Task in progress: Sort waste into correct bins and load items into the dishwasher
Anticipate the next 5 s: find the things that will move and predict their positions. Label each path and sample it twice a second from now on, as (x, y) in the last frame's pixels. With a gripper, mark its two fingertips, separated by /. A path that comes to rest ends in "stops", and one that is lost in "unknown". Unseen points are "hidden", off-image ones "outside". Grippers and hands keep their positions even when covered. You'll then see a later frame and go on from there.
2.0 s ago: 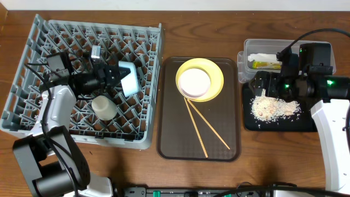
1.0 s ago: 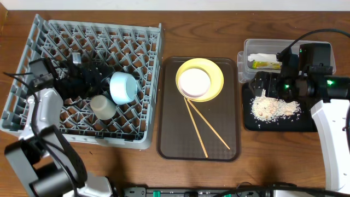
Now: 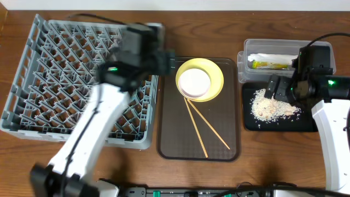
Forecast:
pale pink bowl: (194, 83) hidden hidden hidden (181, 69) (153, 45) (140, 40) (129, 47) (124, 54) (125, 58) (125, 58)
robot's left gripper: (155, 55)/(180, 58) (200, 80)/(220, 91) (205, 93)/(209, 95) (205, 92)/(206, 92) (199, 66)/(200, 66) (160, 43)/(161, 43) (139, 34)/(139, 34) (126, 40)/(126, 37) (105, 46)/(104, 36) (97, 55)/(96, 43) (98, 58)/(111, 46)

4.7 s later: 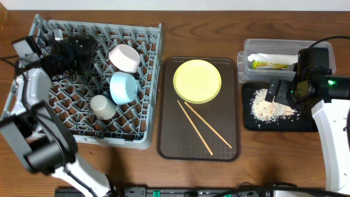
yellow plate: (197, 82) (197, 82) (197, 82) (197, 82) (197, 82) (197, 82) (197, 82) (200, 80) (205, 80) stops
wooden chopstick: (195, 127) (195, 127) (195, 127) (195, 127) (195, 127) (193, 129) (192, 129) (184, 117) (198, 118) (207, 115) (209, 113)
robot's left gripper: (93, 54)/(95, 40) (116, 75)/(134, 66) (161, 96)/(183, 97) (172, 110)/(194, 106) (180, 127)/(200, 122) (189, 129)/(196, 127) (192, 128)/(193, 128) (184, 115)/(185, 115) (160, 88)/(161, 88) (168, 96)/(180, 96) (189, 111)/(201, 109)

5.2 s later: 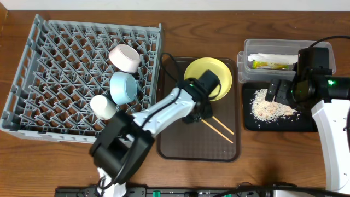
wooden chopstick: (207, 123) (205, 125) (202, 126) (200, 127) (198, 128) (192, 128) (180, 115) (165, 103) (149, 94) hidden hidden
robot's left gripper: (195, 117)/(206, 115) (199, 122)/(205, 120) (193, 119)/(197, 117) (190, 119)/(197, 117) (194, 123)/(199, 121) (191, 122)/(192, 122) (180, 106)/(181, 106) (155, 88)/(156, 88) (144, 82)/(146, 82) (143, 84)/(155, 86) (185, 96)/(201, 95)

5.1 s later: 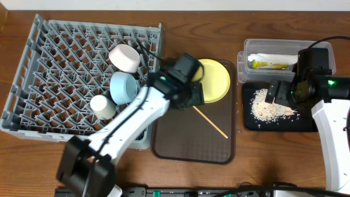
wooden chopstick: (204, 116) (204, 116) (204, 116) (197, 112) (187, 106) (175, 99) (152, 87) (143, 91) (143, 96) (143, 98) (143, 99)
robot's left gripper: (185, 100)/(202, 98) (187, 110)/(202, 105) (195, 119)/(210, 114) (195, 121)/(200, 119) (189, 118)/(190, 118) (175, 92)/(176, 92) (151, 78)/(153, 79) (141, 71)/(156, 76) (170, 64)/(186, 70) (210, 90)/(222, 104) (209, 99)/(217, 110)

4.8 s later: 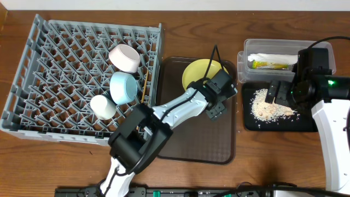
yellow plate: (206, 81) (203, 78) (199, 74) (195, 71) (169, 59) (156, 54) (153, 56) (150, 64) stops
robot's left gripper: (208, 97)/(219, 111) (210, 104)/(211, 105) (209, 104)/(210, 105) (212, 84)/(213, 85) (183, 58)/(184, 59) (164, 46)/(165, 46) (164, 47)/(165, 47) (137, 48)/(153, 44) (113, 70)/(135, 65) (98, 100)/(123, 95) (88, 110)/(115, 105)
robot's right gripper: (270, 96)/(301, 105) (270, 96)/(301, 105) (270, 96)/(301, 105) (270, 96)/(301, 105) (270, 96)/(301, 105) (270, 96)/(301, 106) (270, 97)/(301, 106) (270, 97)/(301, 106) (266, 65)/(295, 73) (260, 85)/(289, 89) (264, 97)/(296, 99)

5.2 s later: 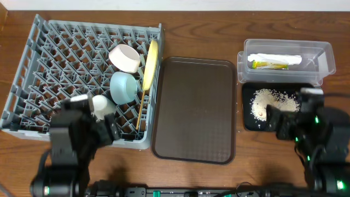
robot's left gripper: (85, 120)/(114, 115) (83, 123)/(112, 118) (83, 123)/(112, 118) (84, 124)/(113, 119) (84, 124)/(113, 119) (84, 124)/(113, 119) (84, 124)/(113, 119) (84, 124)/(113, 119) (83, 127)/(112, 122) (92, 123)/(118, 120) (94, 108)/(121, 107)
robot's right gripper: (268, 108)/(302, 111) (267, 130)/(300, 133) (269, 130)/(302, 134) (271, 109)/(305, 110) (268, 105)/(303, 105) (259, 112)/(290, 112) stops

